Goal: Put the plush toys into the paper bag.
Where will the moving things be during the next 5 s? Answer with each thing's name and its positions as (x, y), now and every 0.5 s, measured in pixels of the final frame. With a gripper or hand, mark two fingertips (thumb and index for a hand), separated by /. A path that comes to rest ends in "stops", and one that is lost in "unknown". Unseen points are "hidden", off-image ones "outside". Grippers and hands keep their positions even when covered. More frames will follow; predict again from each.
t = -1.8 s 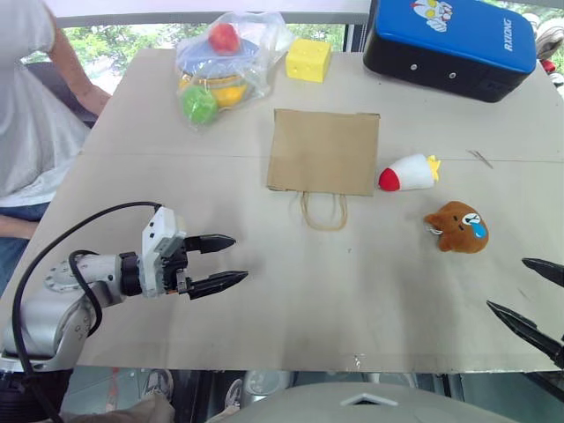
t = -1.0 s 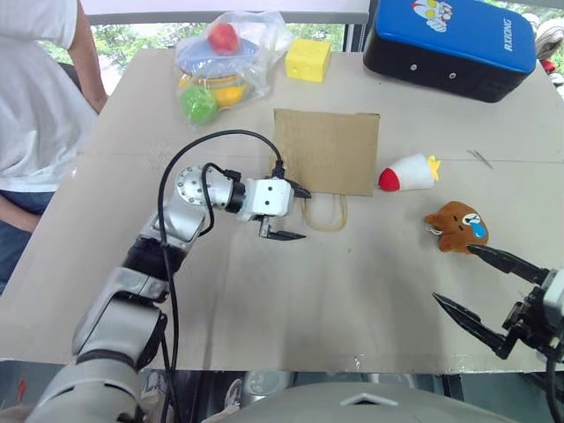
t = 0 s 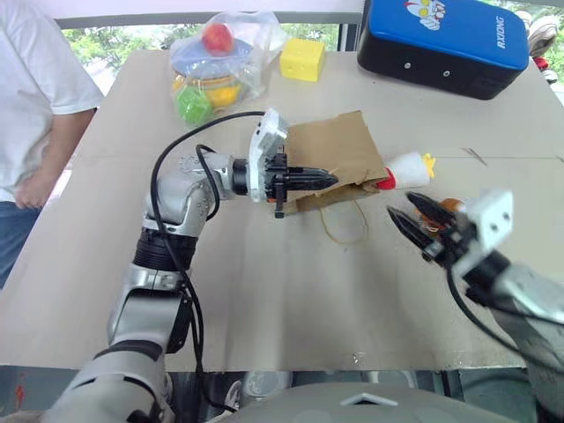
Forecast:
brown paper bag: (326, 163) (310, 167) (287, 170) (295, 182) (291, 184) (289, 183) (293, 182) (294, 182) (294, 185) (290, 183) (264, 187)
brown bear plush toy: (453, 224) (454, 224) (454, 224) (453, 224) (448, 222) (448, 223) (453, 225) (454, 225) (450, 207) (381, 194) (316, 197)
left gripper: (337, 179)/(337, 182) (344, 144)/(344, 147) (341, 116)/(343, 120) (338, 120)/(340, 124) (332, 108)/(334, 112) (320, 116)/(322, 119) (318, 140)/(319, 143) (325, 148)/(326, 151) (326, 146)/(327, 148) (320, 129)/(321, 133) (313, 134)/(314, 137)
right gripper: (406, 194)/(387, 208) (352, 188)/(344, 195) (310, 189)/(308, 192) (293, 194)/(291, 198) (275, 191)/(273, 202) (275, 191)/(271, 205) (342, 168)/(321, 197) (416, 188)/(397, 214) (452, 211)/(445, 222) (383, 194)/(381, 204) (321, 194)/(320, 205)
human hand on the right: (19, 197)/(21, 207) (18, 204)/(21, 214) (18, 209)/(21, 219) outside outside outside outside outside outside outside outside

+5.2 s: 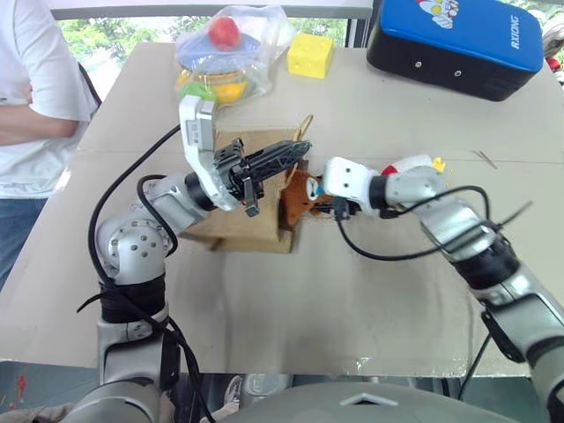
brown paper bag: (248, 191) (269, 197) (285, 198) (301, 199) (292, 190) (290, 190) (291, 191) (292, 191) (293, 191) (281, 210) (281, 204)
white, red and yellow plush toy: (414, 174) (409, 172) (406, 171) (404, 170) (404, 170) (401, 170) (407, 159) (416, 148) (344, 193) (323, 210) (327, 213)
left gripper: (309, 143)/(311, 145) (321, 146)/(322, 149) (335, 151)/(337, 154) (350, 156)/(351, 159) (337, 138)/(338, 141) (328, 147)/(329, 150) (321, 142)/(322, 145) (323, 140)/(324, 142) (330, 136)/(330, 138) (338, 152)/(339, 155) (333, 158)/(334, 160)
right gripper: (312, 196)/(310, 207) (327, 193)/(321, 214) (332, 184)/(322, 218) (337, 175)/(323, 221) (387, 161)/(356, 202) (406, 153)/(396, 173) (407, 153)/(401, 160) (420, 142)/(413, 149) (343, 182)/(337, 194) (307, 188)/(300, 232) (366, 176)/(345, 215)

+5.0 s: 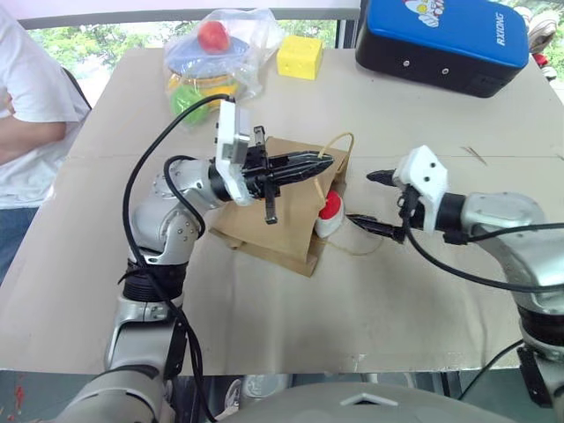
brown paper bag: (281, 204) (281, 204) (293, 196) (349, 163) (367, 142) (373, 131) (353, 148) (356, 175) (360, 176) stops
brown bear plush toy: hidden hidden hidden (349, 188) (354, 174) hidden (345, 156) hidden hidden (357, 182) (357, 182)
white, red and yellow plush toy: (327, 213) (326, 211) (331, 200) (351, 158) (354, 153) (349, 150) (330, 159) (330, 181) (333, 186) stops
left gripper: (333, 158)/(334, 160) (334, 156)/(335, 159) (325, 138)/(326, 141) (291, 72)/(292, 75) (293, 61)/(295, 64) (291, 31)/(293, 34) (323, 71)/(324, 74) (341, 64)/(343, 67) (355, 58)/(357, 61) (280, 119)/(285, 143) (293, 171)/(289, 204)
right gripper: (366, 176)/(345, 215) (367, 217)/(358, 233) (375, 212)/(372, 215) (421, 99)/(416, 104) (430, 73)/(426, 77) (469, 12)/(464, 17) (387, 100)/(383, 104) (383, 104)/(381, 108) (386, 119)/(382, 123) (431, 192)/(416, 216) (341, 226)/(339, 231)

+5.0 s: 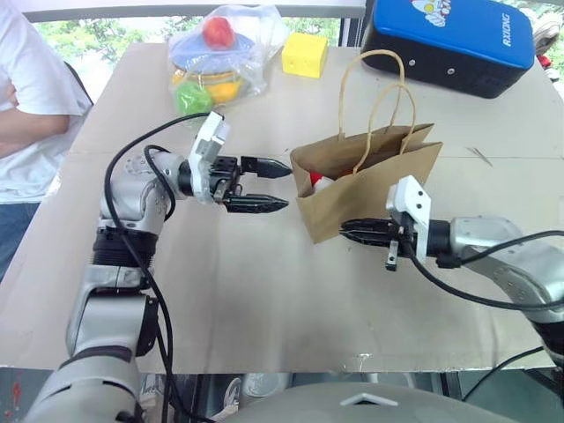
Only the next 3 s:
brown paper bag: (361, 180) (361, 180) (362, 180) (367, 178) (374, 178) (373, 179) (368, 177)
left gripper: (293, 171)/(289, 204) (301, 160)/(297, 192) (312, 179)/(306, 213) (323, 168)/(333, 204) (330, 177)/(334, 180) (322, 168)/(326, 176) (298, 159)/(307, 189)
right gripper: (341, 226)/(339, 231) (325, 225)/(323, 230) (318, 210)/(316, 216) (317, 208)/(315, 213) (345, 214)/(343, 219) (444, 215)/(409, 261) (467, 211)/(429, 256)

